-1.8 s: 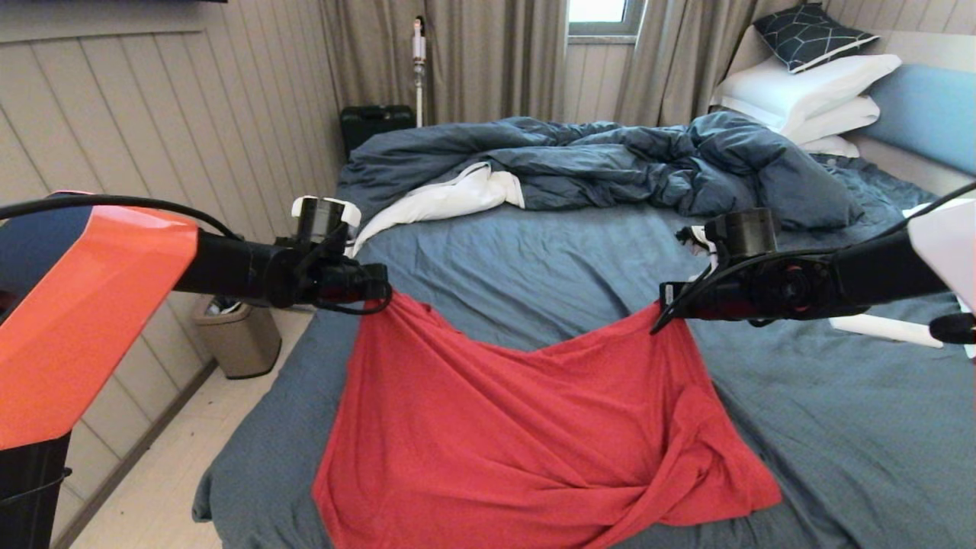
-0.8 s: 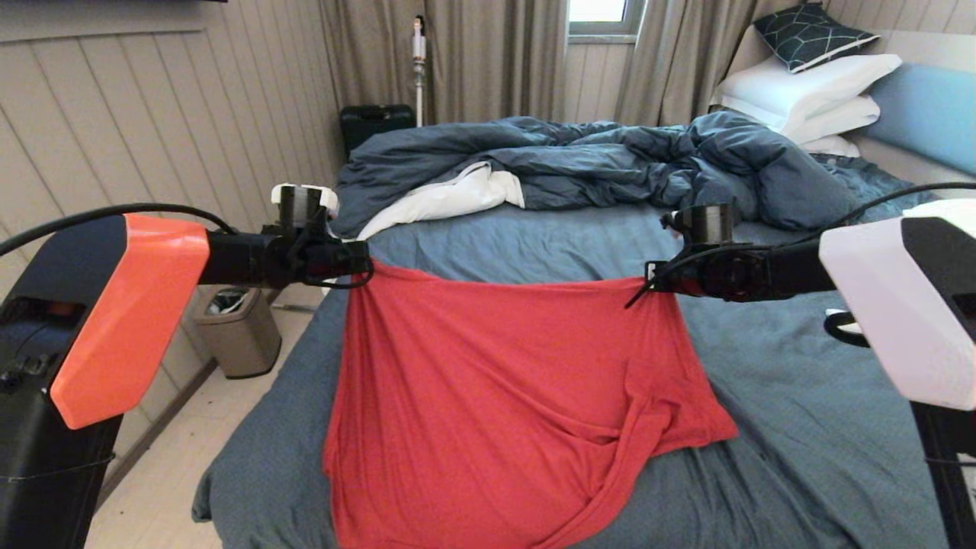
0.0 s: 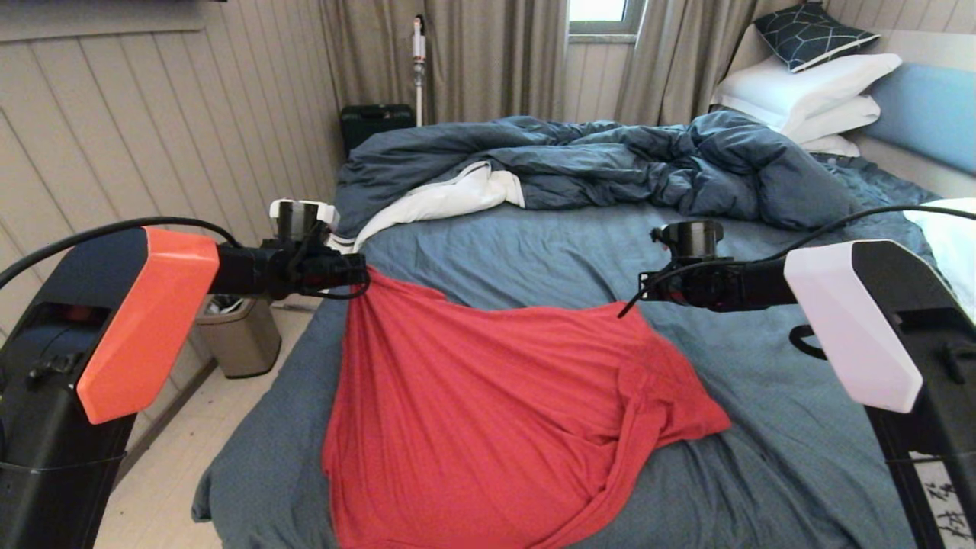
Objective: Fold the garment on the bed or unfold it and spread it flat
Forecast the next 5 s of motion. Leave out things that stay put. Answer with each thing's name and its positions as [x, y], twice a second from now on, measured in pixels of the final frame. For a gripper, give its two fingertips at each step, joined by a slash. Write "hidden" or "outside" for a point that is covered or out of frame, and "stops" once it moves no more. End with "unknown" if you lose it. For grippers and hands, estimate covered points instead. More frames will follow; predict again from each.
robot's left gripper: [352, 269]/[353, 269] [353, 273]/[354, 273] [352, 276]/[354, 276] [338, 276]/[368, 274] [314, 269]/[352, 260] [281, 309]/[282, 309] [262, 327]/[263, 327] [273, 341]/[274, 340] [276, 346]/[278, 345] [277, 347]/[279, 346] [284, 352]/[285, 351]
robot's right gripper: [650, 282]/[675, 282] [643, 278]/[687, 278] [641, 275]/[692, 275] [641, 275]/[695, 275] [643, 277]/[703, 277] [644, 300]/[711, 304] [653, 347]/[725, 351] [637, 372]/[709, 370] [628, 375]/[698, 370] stops

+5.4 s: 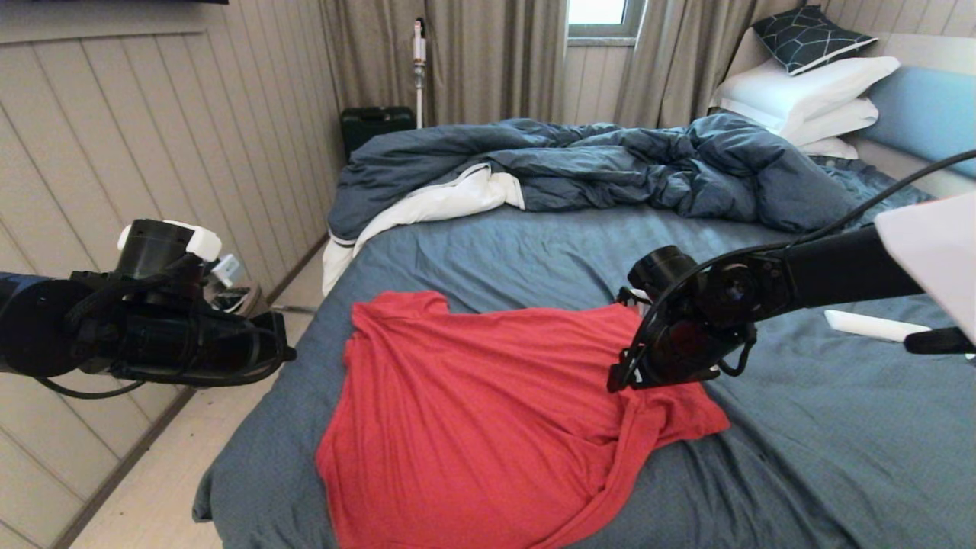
red T-shirt: [496, 422] [496, 422] [496, 422] [497, 422] [509, 428] [524, 435] [536, 441] stops
robot's left gripper: [288, 357]/[290, 357] [295, 364]/[296, 363] [296, 366]/[298, 365] [298, 369]/[299, 368] [302, 373]/[303, 372] [308, 378]/[310, 377] [311, 380]/[313, 379] [311, 380]/[313, 380] [296, 356]/[297, 356] [155, 373]/[157, 373] outside
robot's right gripper: [613, 388]/[680, 376] [612, 392]/[677, 380] [632, 389]/[661, 384] [651, 380]/[653, 380] [688, 420]/[690, 420] [777, 511]/[779, 511] outside outside/[839, 540] [805, 513]/[823, 509] [894, 519]/[897, 519] outside

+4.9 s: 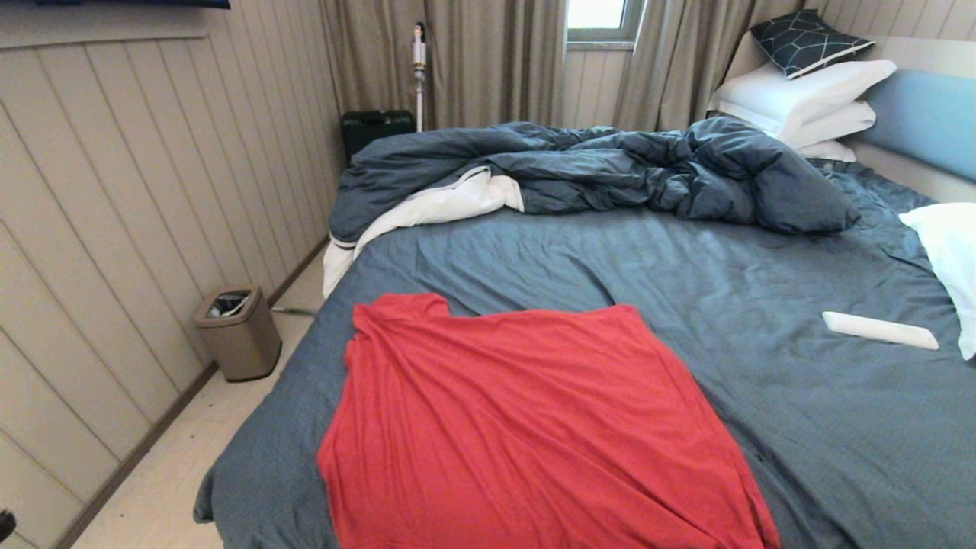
robot's left gripper: [3, 521]/[6, 520] outside outside outside outside outside stops

